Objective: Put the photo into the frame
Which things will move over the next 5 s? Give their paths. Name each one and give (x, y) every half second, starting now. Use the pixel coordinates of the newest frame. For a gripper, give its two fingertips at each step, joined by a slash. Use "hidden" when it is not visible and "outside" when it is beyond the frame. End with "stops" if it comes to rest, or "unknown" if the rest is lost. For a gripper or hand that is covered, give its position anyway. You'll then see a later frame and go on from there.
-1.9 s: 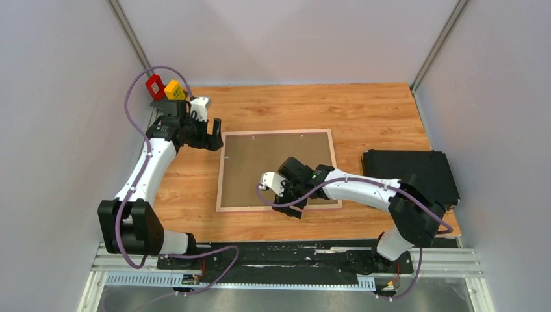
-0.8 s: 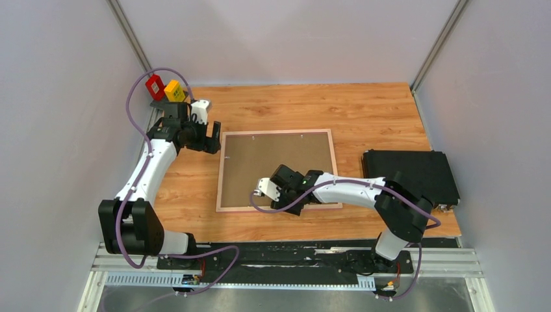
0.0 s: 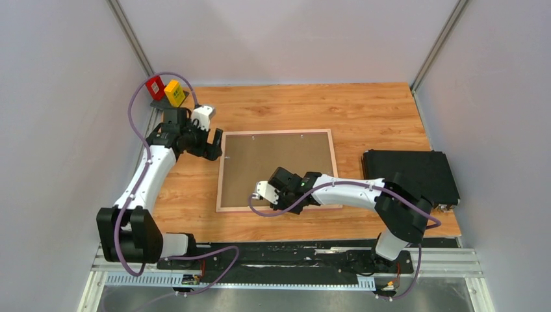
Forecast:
pink picture frame with photo: (278, 170) (283, 158) (286, 150) (284, 146) (284, 144) (285, 143) (284, 141) (284, 139) (283, 138) (282, 142) (282, 145)
robot's left gripper: (201, 145)/(222, 153) (205, 149)/(223, 166) (226, 153)/(238, 175) (231, 151)/(241, 175) (242, 149)/(247, 174) (246, 152)/(248, 170) (245, 160)/(246, 164) (243, 158)/(244, 164) (242, 150)/(244, 157) (240, 152)/(241, 159) (238, 155)/(238, 163)
robot's right gripper: (290, 210)/(291, 206) (288, 193)/(289, 190) (284, 184)/(285, 181) (284, 176)/(285, 174) (283, 170)/(284, 167) (285, 171)/(286, 168) (285, 170)/(287, 168) (284, 168)/(293, 153) (293, 158)/(305, 136) (293, 165)/(302, 139) (293, 162)/(301, 137)

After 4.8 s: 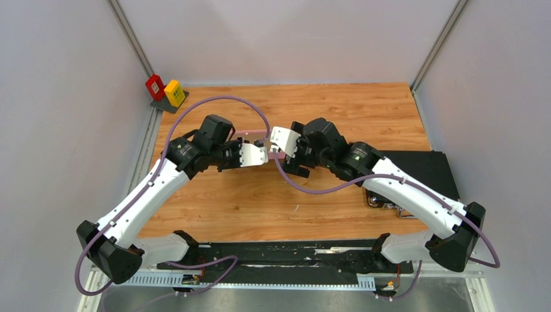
pink picture frame with photo: (282, 144) (282, 146) (281, 148) (281, 150) (281, 150) (280, 151) (276, 150) (270, 146) (268, 142) (279, 135) (283, 132)
robot's left gripper: (239, 154)/(239, 161) (237, 157)/(237, 164) (237, 157)/(237, 165) (237, 157)/(237, 165) (237, 156)/(237, 163) (237, 145)/(238, 164) (222, 119)/(233, 147) (208, 100)/(228, 125) (203, 102)/(224, 126) (207, 112)/(227, 135) (210, 119)/(230, 141)
robot's right gripper: (292, 163)/(300, 138) (294, 165)/(301, 140) (293, 166)/(299, 142) (292, 161)/(295, 152) (292, 162)/(294, 154) (294, 164)/(295, 157) (289, 158)/(290, 151) (273, 141)/(276, 135) (280, 127)/(284, 123) (296, 115)/(300, 113) (300, 109)/(304, 109)

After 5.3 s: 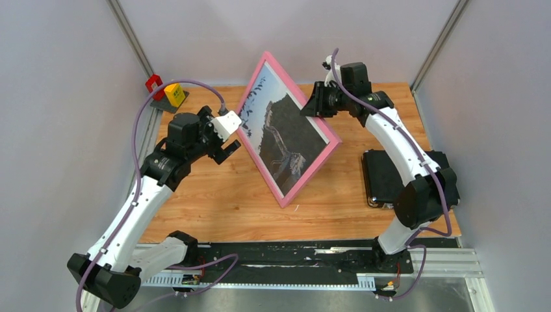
pink picture frame with photo: (281, 132) (286, 137) (288, 143) (288, 144) (288, 146) (288, 150) (286, 154) stops
robot's left gripper: (212, 123)/(231, 144) (215, 129)/(234, 148) (219, 143)/(238, 148) (237, 160)/(253, 155) (243, 160)/(256, 153) (244, 157)/(257, 150) (243, 156)/(256, 149) (241, 151)/(256, 146) (242, 151)/(257, 146) (246, 150)/(261, 147) (246, 150)/(261, 148)
robot's right gripper: (302, 113)/(306, 113) (315, 121)/(318, 122) (322, 133)/(326, 134) (325, 139)/(329, 141) (325, 142)/(329, 143) (321, 149)/(329, 151) (319, 160)/(327, 162) (317, 167)/(327, 169) (317, 166)/(327, 168) (319, 166)/(332, 168) (321, 156)/(335, 157)

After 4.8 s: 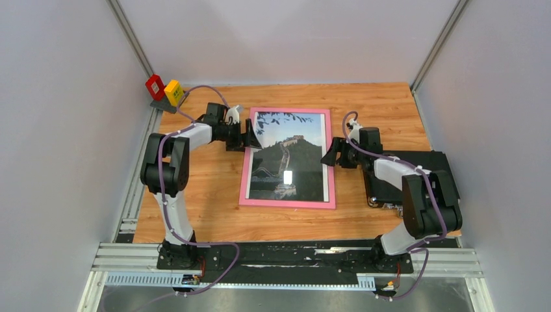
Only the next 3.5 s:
robot's left gripper: (247, 150)/(261, 148) (246, 153)/(261, 150) (222, 147)/(241, 144) (190, 121)/(214, 121) (169, 125)/(197, 126) (175, 142)/(202, 145) stops
robot's right gripper: (321, 160)/(335, 162) (325, 150)/(339, 151) (345, 125)/(367, 125) (371, 125)/(396, 130) (380, 135)/(407, 141) (381, 146)/(410, 152) (378, 150)/(407, 153) (378, 150)/(407, 152)

